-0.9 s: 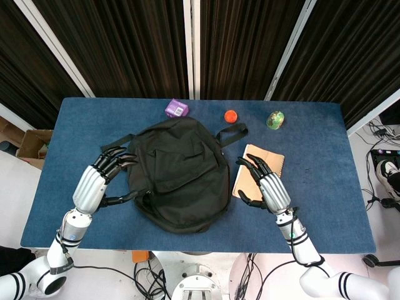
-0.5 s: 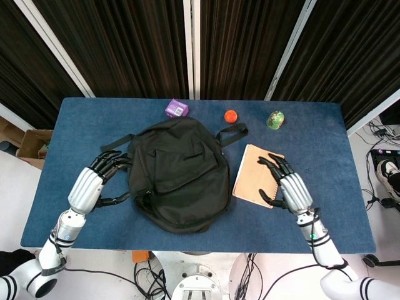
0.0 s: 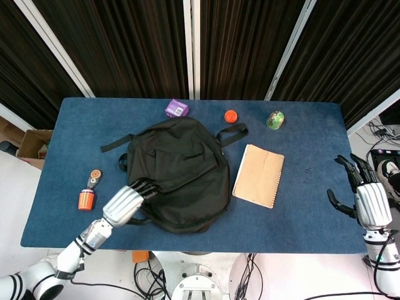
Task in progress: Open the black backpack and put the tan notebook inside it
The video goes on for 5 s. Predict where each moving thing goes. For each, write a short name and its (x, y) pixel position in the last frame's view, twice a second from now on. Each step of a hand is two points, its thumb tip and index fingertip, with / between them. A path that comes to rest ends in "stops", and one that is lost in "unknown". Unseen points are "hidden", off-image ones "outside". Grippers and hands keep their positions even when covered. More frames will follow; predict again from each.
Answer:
tan spiral notebook: (258, 176) (258, 176) (258, 176) (258, 176) (258, 176) (258, 176) (257, 175) (254, 172) (247, 162) (242, 155) (241, 154)
left robot hand: (151, 220)/(160, 190) (175, 218)/(187, 197) (185, 212)/(197, 195) (186, 197)/(190, 182) (182, 168)/(181, 155) (183, 161)/(181, 149) stops
right robot hand: (328, 190)/(335, 160) (326, 194)/(332, 164) (324, 196)/(330, 166) (322, 198)/(327, 168) (305, 200)/(297, 174) (287, 199)/(274, 176) (273, 195)/(260, 175) (264, 191)/(253, 173) (251, 181)/(242, 164) (242, 174)/(234, 158) (241, 173)/(239, 163)

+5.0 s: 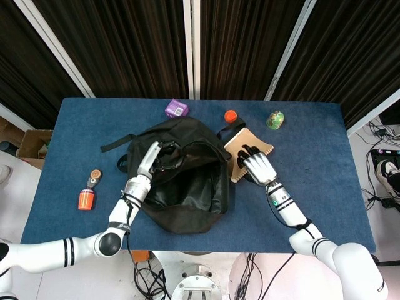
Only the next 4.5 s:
tan spiral notebook: (241, 154) (249, 163) (258, 179) (221, 194) (201, 181) (191, 174) (187, 175) (186, 177) (186, 178) hidden
left robot hand: (183, 160)/(181, 149) (181, 163)/(179, 151) (179, 163)/(177, 151) (180, 161)/(178, 150) (178, 161)/(176, 149) (176, 160)/(173, 147) (173, 161)/(171, 147) (172, 174)/(171, 158) (156, 203)/(162, 173) (112, 189)/(113, 157)
right robot hand: (241, 173)/(239, 163) (250, 181)/(247, 171) (267, 201)/(264, 193) (238, 211)/(233, 206) (214, 195)/(209, 189) (198, 186)/(194, 179) (194, 184)/(186, 170) (239, 199)/(227, 170) (310, 217)/(306, 181) (334, 210)/(339, 177)

